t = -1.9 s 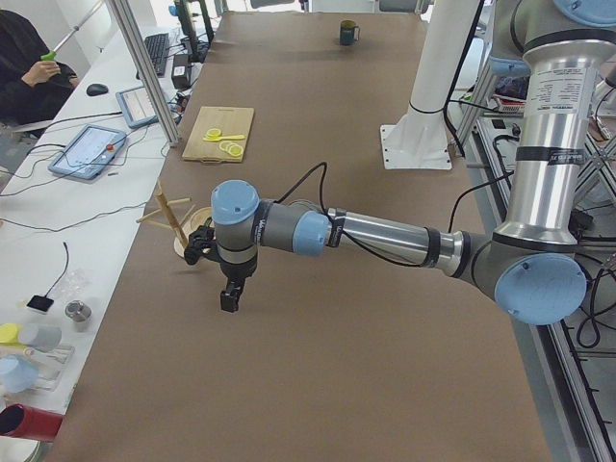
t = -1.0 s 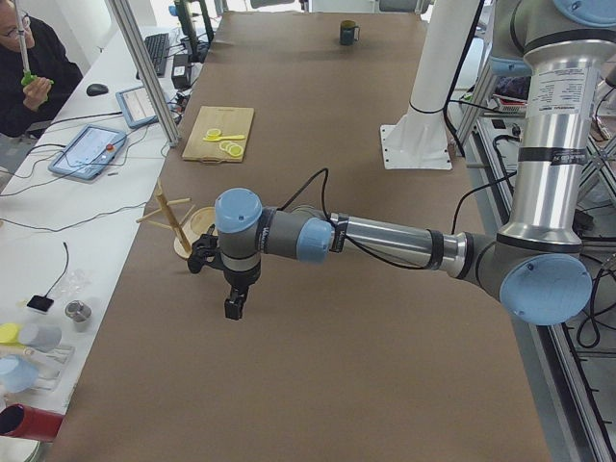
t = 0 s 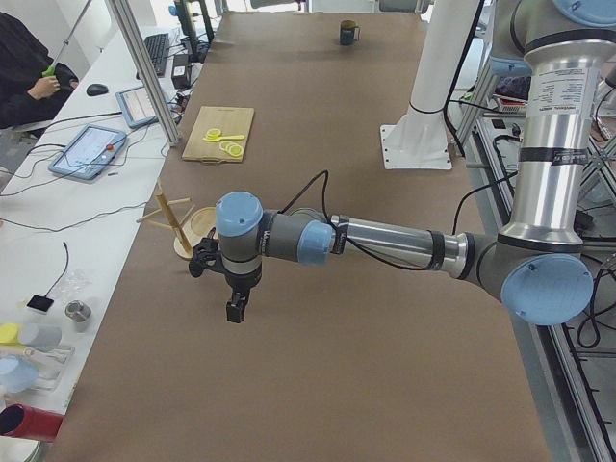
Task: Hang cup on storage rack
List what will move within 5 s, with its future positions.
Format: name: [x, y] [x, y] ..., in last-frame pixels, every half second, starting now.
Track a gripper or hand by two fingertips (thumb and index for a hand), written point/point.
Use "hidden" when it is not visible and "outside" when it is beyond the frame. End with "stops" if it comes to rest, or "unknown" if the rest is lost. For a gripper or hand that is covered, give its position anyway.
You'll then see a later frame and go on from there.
hand on the left: [53, 77]/[59, 83] [56, 85]/[61, 90] [60, 93]/[64, 97] [63, 101]/[66, 105] stops
robot's right gripper: [300, 10]/[303, 2] [299, 9]/[302, 1] [299, 9]/[302, 1] [304, 9]/[306, 2] [327, 13]/[327, 5] [343, 16]/[340, 9] [345, 20]/[343, 13] [347, 21]/[345, 14] [348, 22]/[345, 16] stops

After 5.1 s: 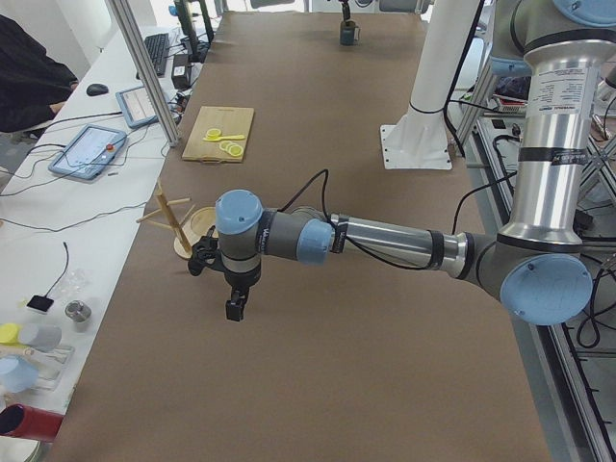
dark blue mug with yellow inside: [348, 33] [346, 33] [343, 32] [328, 22] [306, 24] [285, 26] [277, 43] [283, 76] [289, 109] [292, 123] [293, 130]
robot's right gripper: [347, 26]/[345, 20] [346, 26]/[345, 24] [340, 24]/[340, 24] [325, 15]/[325, 15] [299, 2]/[299, 2] [282, 8]/[282, 7] [276, 33]/[277, 33] [284, 67]/[285, 66] [292, 100]/[293, 99] [298, 121]/[299, 121] [299, 127]/[300, 126]

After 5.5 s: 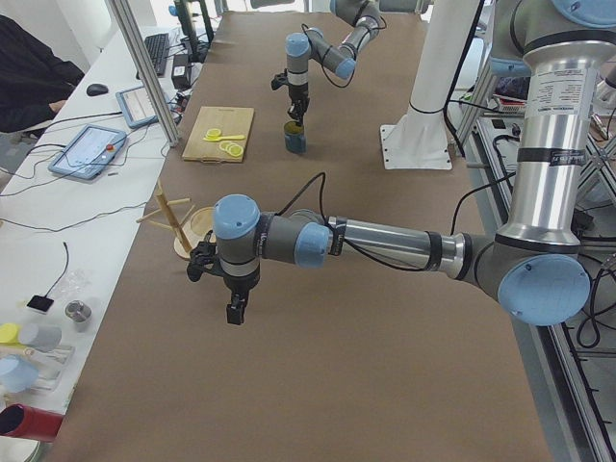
robot's left gripper: [239, 320]/[249, 287] [238, 308]/[248, 276] [247, 250]/[256, 221] [264, 197]/[271, 172] [265, 165]/[274, 144] [272, 160]/[285, 142] [290, 150]/[304, 134] [293, 148]/[308, 135] [297, 149]/[311, 137] [298, 150]/[309, 140] [298, 148]/[307, 141]
robot's right gripper: [299, 126]/[300, 125] [292, 125]/[299, 118] [280, 112]/[291, 104] [274, 95]/[286, 89] [274, 82]/[285, 76] [273, 78]/[284, 72] stops

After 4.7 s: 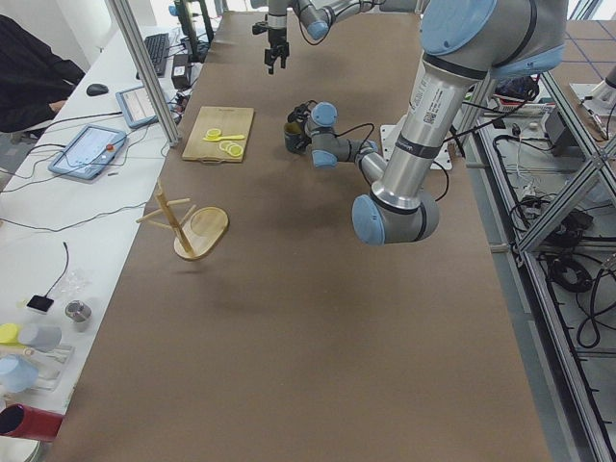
dark blue mug with yellow inside: [295, 137] [287, 135] [275, 129] [254, 118] [235, 119] [215, 121] [190, 122] [171, 127] [163, 140] [158, 149] [156, 156]
robot's left gripper: [298, 149]/[309, 140] [298, 146]/[303, 142] [285, 140]/[289, 137] [266, 126]/[269, 122] [252, 122]/[253, 117] [239, 119]/[239, 113] [210, 121]/[209, 115] [188, 123]/[185, 117] [176, 133]/[173, 128] [175, 140]/[172, 136] [173, 148]/[169, 144]
robot's right gripper: [271, 75]/[282, 69] [271, 75]/[282, 69] [271, 73]/[282, 67] [273, 58]/[281, 53] [278, 38]/[282, 31] [285, 24]/[287, 15] [290, 19]/[290, 10] stops

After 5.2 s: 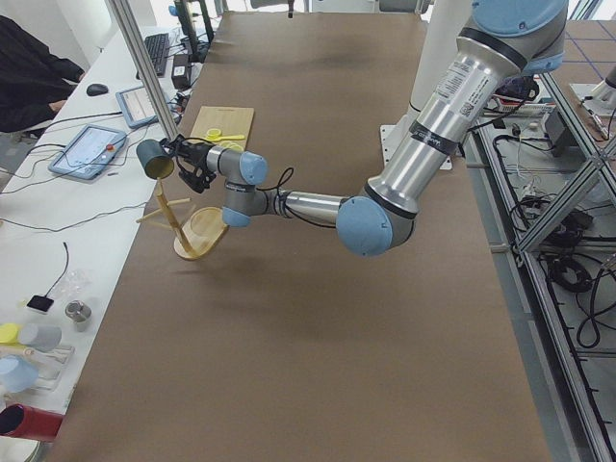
dark blue mug with yellow inside: [155, 159] [158, 164] [161, 170] [164, 175] [167, 180] [167, 183] [166, 187] stops
robot's left gripper: [171, 149]/[167, 145] [170, 154]/[166, 150] [174, 160]/[170, 156] [179, 166]/[175, 162] [182, 169]/[178, 165] [185, 174]/[181, 170] [186, 177]/[181, 174] [196, 182]/[179, 169] [210, 173]/[191, 159] [226, 155]/[208, 137] [206, 139]/[196, 110]

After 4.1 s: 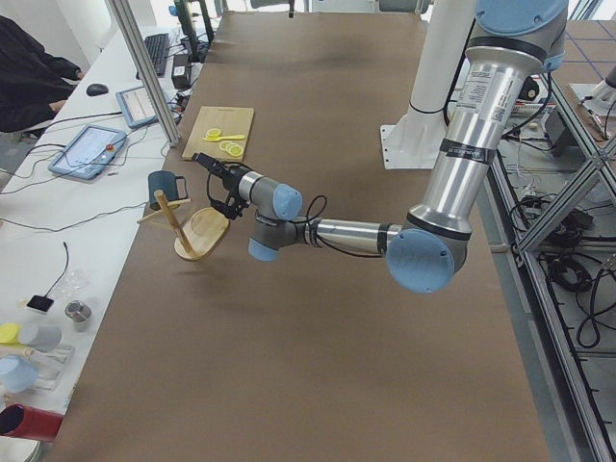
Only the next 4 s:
robot's left gripper: [214, 170]/[195, 156] [224, 147]/[207, 128] [200, 141]/[195, 108] [172, 160]/[178, 119] [152, 216]/[161, 177] [154, 286]/[167, 255] [182, 329]/[195, 298] [213, 324]/[225, 291] [239, 323]/[248, 289]
robot's right gripper: [291, 18]/[290, 8] [291, 18]/[291, 9] [293, 19]/[293, 10] [293, 20]/[293, 10] [294, 15]/[294, 5] [296, 10]/[298, 1] stops

